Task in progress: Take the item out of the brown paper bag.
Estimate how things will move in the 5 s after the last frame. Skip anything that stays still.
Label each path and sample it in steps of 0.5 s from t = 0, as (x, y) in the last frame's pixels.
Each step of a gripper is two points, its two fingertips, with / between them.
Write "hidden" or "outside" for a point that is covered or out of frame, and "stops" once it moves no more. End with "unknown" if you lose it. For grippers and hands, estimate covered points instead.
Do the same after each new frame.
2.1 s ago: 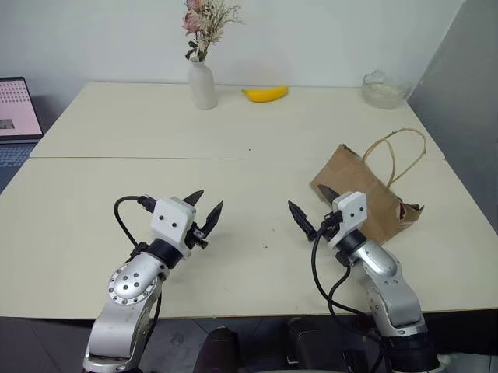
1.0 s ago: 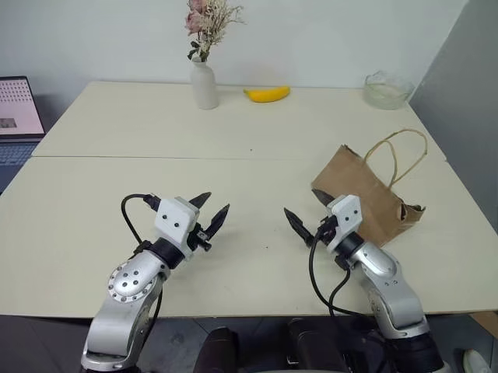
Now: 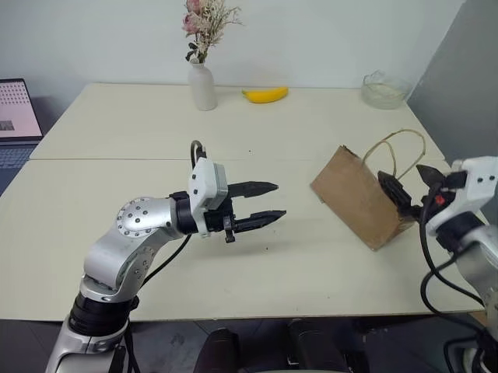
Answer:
brown paper bag: (369, 193) (371, 188) (361, 172) (288, 139) (236, 143) (238, 155) (238, 155) (238, 155) (238, 155) (237, 161) (243, 177)
left gripper: (279, 186)/(287, 211) (276, 189)/(283, 215) (265, 186)/(274, 212) (223, 174)/(240, 193) (186, 168)/(207, 182) (171, 173)/(193, 185) (169, 165)/(190, 176) (175, 140)/(192, 150) (175, 101)/(177, 103) (205, 135)/(207, 138) (217, 186)/(216, 199)
right gripper: (416, 165)/(378, 171) (411, 141)/(390, 144) (390, 108)/(386, 111) (309, 68)/(305, 71) (245, 77)/(241, 80) (245, 88)/(240, 93) (257, 95)/(246, 107) (282, 115)/(262, 138) (284, 175)/(266, 206) (303, 180)/(283, 207) (308, 197)/(292, 229)

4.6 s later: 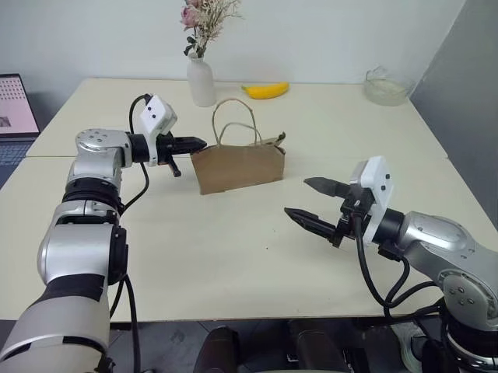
brown paper bag: (238, 163) (244, 180) (250, 197) stops
left gripper: (205, 141)/(207, 145) (220, 197)/(219, 213) (235, 253)/(230, 281) (257, 255)/(254, 273) (261, 249)/(261, 252) (258, 232)/(258, 236) (248, 214)/(249, 224) (239, 197)/(241, 212) (238, 213)/(234, 241) (251, 238)/(243, 266) (255, 247)/(255, 250)
right gripper: (303, 180)/(284, 209) (309, 202)/(294, 234) (314, 223)/(303, 259) (302, 244)/(295, 279) (280, 253)/(272, 287) (260, 251)/(251, 277) (259, 252)/(253, 268) (258, 253)/(255, 260) stops

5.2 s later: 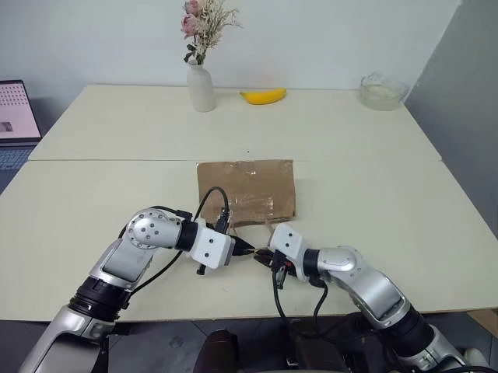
brown paper bag: (247, 195) (248, 196) (247, 194) (250, 190) (249, 185) (253, 187) (255, 197) (258, 195) (254, 197) (257, 194) (253, 187)
yellow mango: hidden hidden hidden hidden (254, 186) (255, 190) (253, 195) (258, 196) (256, 196) (259, 194) (265, 190)
left gripper: (255, 248)/(255, 251) (259, 242)/(259, 246) (263, 219)/(265, 224) (261, 198)/(265, 203) (251, 124)/(253, 128) (261, 124)/(264, 128) (270, 158)/(278, 165) (270, 134)/(273, 138) (263, 119)/(267, 123) (261, 122)/(265, 126) (257, 123)/(260, 127)
right gripper: (255, 251)/(254, 257) (274, 256)/(269, 277) (265, 249)/(258, 270) (255, 256)/(253, 261) (253, 256)/(252, 260) (259, 247)/(254, 261) (268, 234)/(263, 257) (253, 198)/(239, 214) (254, 188)/(237, 208) (258, 185)/(244, 206) (261, 173)/(251, 206)

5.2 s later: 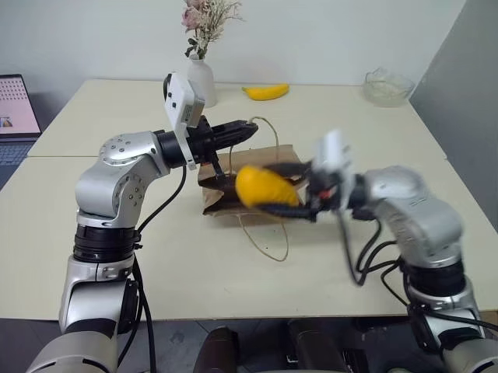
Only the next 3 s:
brown paper bag: (251, 183) (251, 183) (250, 182) (248, 181) (248, 169) (244, 162) (245, 162)
yellow mango: (267, 189) (347, 194) (346, 192) (345, 189) (345, 189) (342, 185) (343, 185)
left gripper: (255, 124)/(258, 127) (252, 130)/(256, 134) (240, 120)/(250, 134) (225, 106)/(242, 134) (223, 94)/(246, 123) (200, 109)/(228, 133) (163, 138)/(198, 155)
right gripper: (262, 167)/(254, 207) (344, 181)/(334, 204) (333, 168)/(317, 194) (320, 152)/(296, 180) (314, 148)/(291, 176) (320, 150)/(294, 176) (329, 150)/(300, 173)

